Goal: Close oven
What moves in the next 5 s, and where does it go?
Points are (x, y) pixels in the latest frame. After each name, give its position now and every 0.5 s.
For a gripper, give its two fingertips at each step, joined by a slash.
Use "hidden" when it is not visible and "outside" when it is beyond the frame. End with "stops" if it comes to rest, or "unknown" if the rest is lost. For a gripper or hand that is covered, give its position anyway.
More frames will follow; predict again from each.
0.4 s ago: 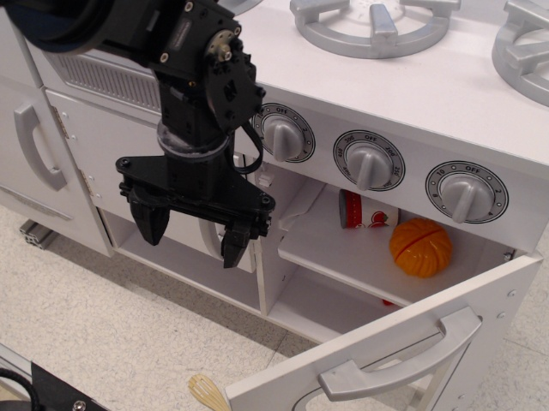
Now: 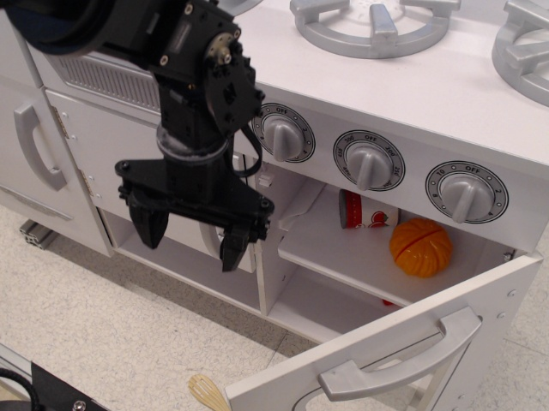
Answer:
white oven door with window: (390, 385) (390, 385) (390, 385) (390, 385) (380, 365) (367, 341) (365, 335) (365, 334) (366, 321) (370, 300) (377, 284)
black robot gripper: (153, 248)/(228, 271) (212, 266)/(286, 295) (272, 284)/(345, 319) (331, 302)/(403, 343) (325, 282)/(398, 319) (301, 252)/(376, 283) (289, 290)/(363, 322) (278, 346)/(351, 379) (270, 333)/(340, 354) (269, 299)/(336, 311) (271, 279)/(336, 288)

